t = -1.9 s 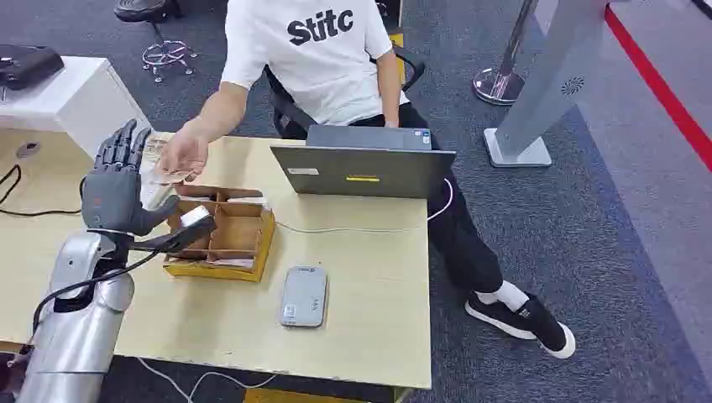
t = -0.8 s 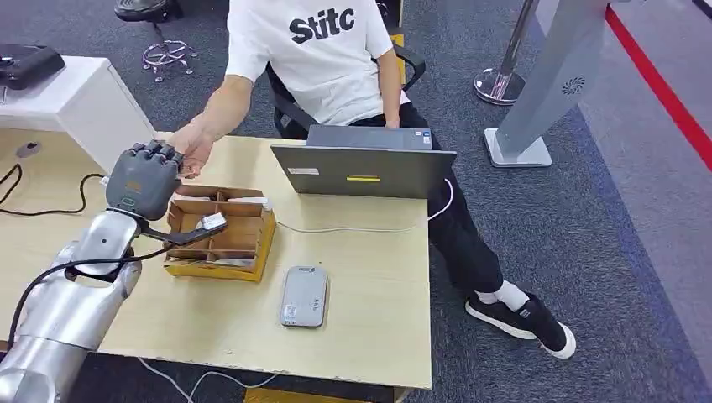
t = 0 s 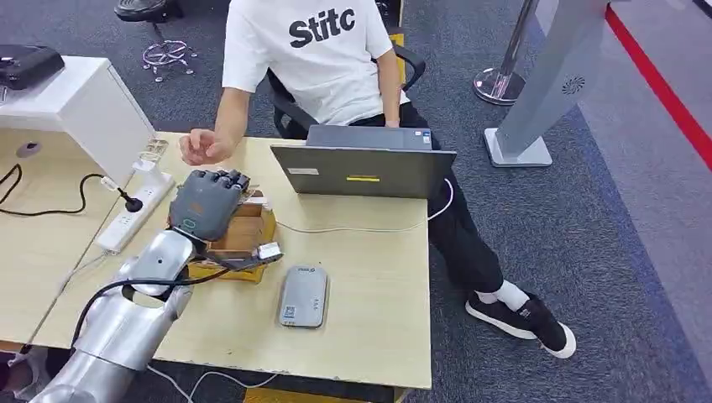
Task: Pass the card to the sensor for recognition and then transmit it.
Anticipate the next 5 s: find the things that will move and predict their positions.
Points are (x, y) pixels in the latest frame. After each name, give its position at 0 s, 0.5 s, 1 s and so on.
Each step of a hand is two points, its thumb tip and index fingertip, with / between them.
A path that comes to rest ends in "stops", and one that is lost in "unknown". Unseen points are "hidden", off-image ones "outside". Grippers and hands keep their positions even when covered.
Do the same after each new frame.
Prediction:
pinkish-tan picture card: (245, 191) (288, 255) (290, 264) (291, 272) (275, 263) (212, 193) (236, 185) (260, 177) (270, 175) stops
grey five-fingered robot hand (left): (239, 201)/(246, 184) (285, 260)/(293, 246) (286, 269)/(294, 255) (287, 278)/(295, 264) (272, 269)/(278, 254) (206, 203)/(206, 182) (202, 204)/(203, 166) (198, 205)/(200, 151) (222, 226)/(230, 165) (254, 255)/(267, 193) (245, 257)/(252, 193)
reaching human hand (left): (197, 149)/(185, 151) (211, 180)/(195, 190) (219, 175)/(200, 184) (227, 169)/(206, 178) (232, 166)/(209, 175) (226, 172)/(206, 184) (240, 173)/(226, 184) (254, 174)/(246, 184) (260, 176)/(254, 185) (259, 178)/(251, 186) (249, 180)/(236, 187)

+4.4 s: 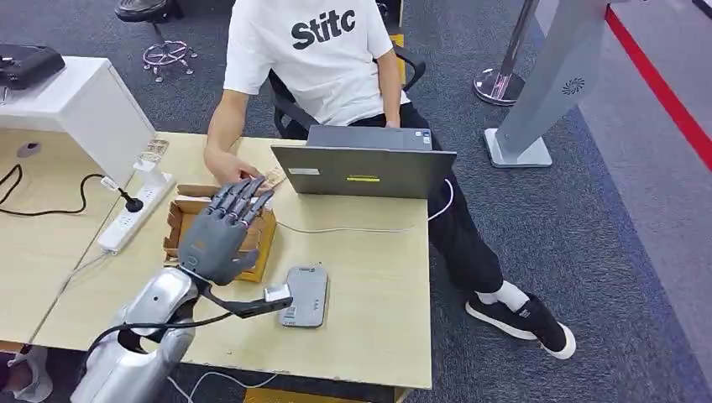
grey five-fingered robot hand (left): (256, 255)/(270, 193) (247, 257)/(255, 193) (238, 258)/(239, 193) (230, 258)/(227, 193) (231, 254)/(227, 191) (243, 265)/(241, 203) (254, 277)/(255, 215) (263, 292)/(270, 231) (249, 302)/(264, 248) (231, 302)/(246, 250) (223, 299)/(235, 247)
reaching human hand (left): (261, 177)/(254, 186) (251, 180)/(239, 187) (240, 183)/(223, 188) (232, 185)/(212, 189) (233, 185)/(214, 191) (233, 184)/(215, 194) stops

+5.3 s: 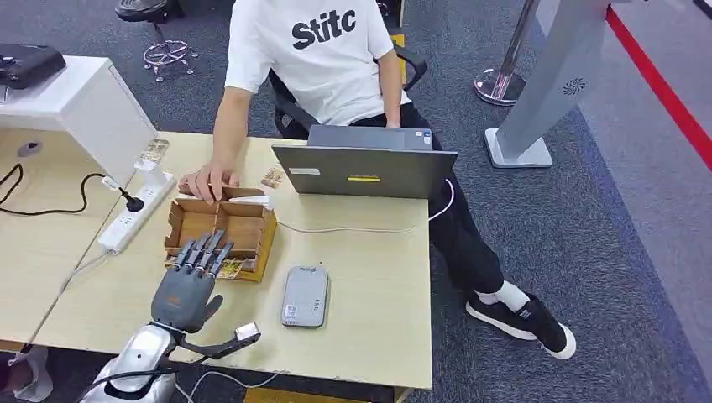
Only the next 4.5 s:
yellowish picture card: (228, 268) (228, 268) (228, 268) (228, 268) (227, 267) (218, 256) (177, 207) (165, 194) (166, 185) (207, 157)
grey five-fingered robot hand (left): (219, 298)/(230, 245) (221, 294)/(231, 240) (223, 290)/(232, 235) (224, 285)/(231, 236) (223, 278)/(228, 249) (215, 263)/(216, 249) (175, 214)/(172, 201) (161, 203)/(159, 190) (150, 210)/(140, 191) (142, 250)/(101, 204)
reaching human hand (left): (233, 184)/(218, 199) (233, 184)/(218, 199) (233, 184)/(218, 199) (232, 184)/(218, 199) (232, 184)/(218, 199) (224, 181)/(208, 196) (186, 167)/(157, 181) (165, 187)/(150, 183) (165, 179)/(152, 179) (198, 155)/(190, 166)

